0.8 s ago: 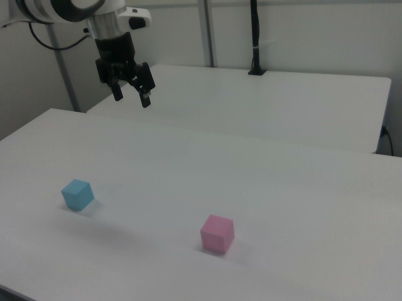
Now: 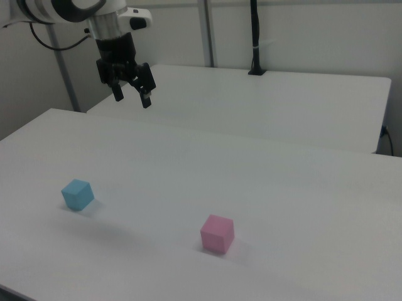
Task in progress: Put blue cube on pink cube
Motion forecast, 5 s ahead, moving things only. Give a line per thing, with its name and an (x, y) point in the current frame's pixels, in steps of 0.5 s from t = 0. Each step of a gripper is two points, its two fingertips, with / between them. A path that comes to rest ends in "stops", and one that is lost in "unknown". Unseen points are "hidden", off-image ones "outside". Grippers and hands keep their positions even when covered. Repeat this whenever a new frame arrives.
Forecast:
blue cube: (78, 195) (78, 195) (78, 195) (78, 195) (78, 195) (78, 195) (79, 195) (79, 190) (80, 159) (81, 128) (123, 127)
black robot gripper: (120, 100)/(146, 107) (82, 101)/(108, 106) (64, 118)/(88, 124) (57, 145)/(80, 151) (50, 171)/(72, 178) (57, 178)/(77, 185) (64, 185)/(83, 192) (70, 184)/(88, 192) (71, 153)/(89, 161) (73, 123)/(91, 130) (113, 122)/(134, 130)

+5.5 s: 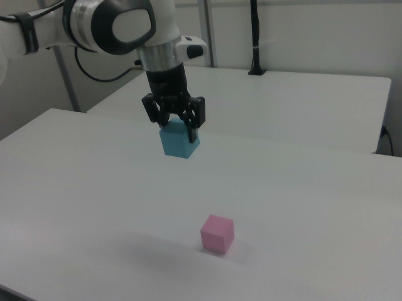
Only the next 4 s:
blue cube: (180, 138) (192, 162) (205, 187) (218, 211) (217, 214) (216, 216) stops
black robot gripper: (168, 132)/(192, 142) (181, 158)/(205, 166) (193, 183)/(217, 191) (206, 208)/(230, 216) (203, 210)/(232, 217) (201, 211)/(233, 219) (188, 175)/(222, 183) (158, 137)/(188, 144) (131, 116)/(159, 122)

